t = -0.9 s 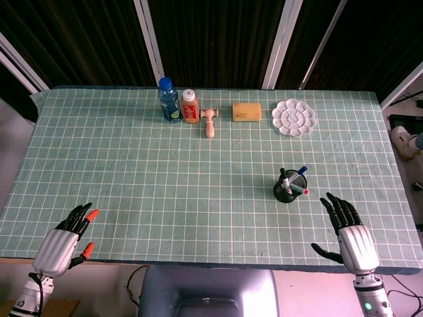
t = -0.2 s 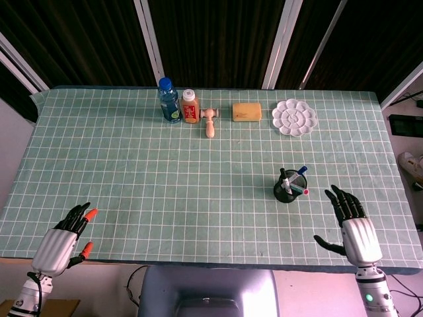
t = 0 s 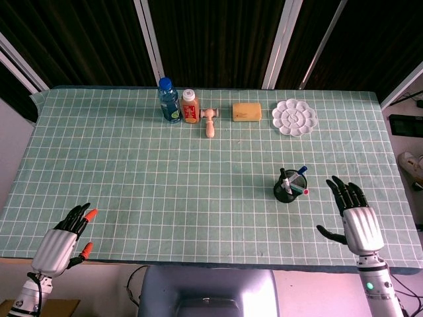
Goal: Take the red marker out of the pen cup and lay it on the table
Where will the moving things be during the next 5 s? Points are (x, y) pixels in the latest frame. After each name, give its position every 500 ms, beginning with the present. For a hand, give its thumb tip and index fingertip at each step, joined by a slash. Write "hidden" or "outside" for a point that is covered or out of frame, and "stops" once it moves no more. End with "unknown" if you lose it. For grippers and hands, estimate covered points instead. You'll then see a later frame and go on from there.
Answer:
red-capped marker: (294, 188) (294, 188) (294, 188) (294, 187) (295, 186) (296, 187) (286, 174) (278, 165) (264, 167) (252, 172) (251, 173)
right robot hand: (317, 227)/(327, 180) (312, 203)/(309, 173) (307, 202)/(305, 174) (303, 197)/(303, 175) (300, 192)/(301, 176) (302, 192)/(302, 179) (292, 181)/(292, 170) (276, 166)/(276, 155) (262, 167)/(258, 145) (274, 186)/(273, 152) (301, 201)/(310, 167)

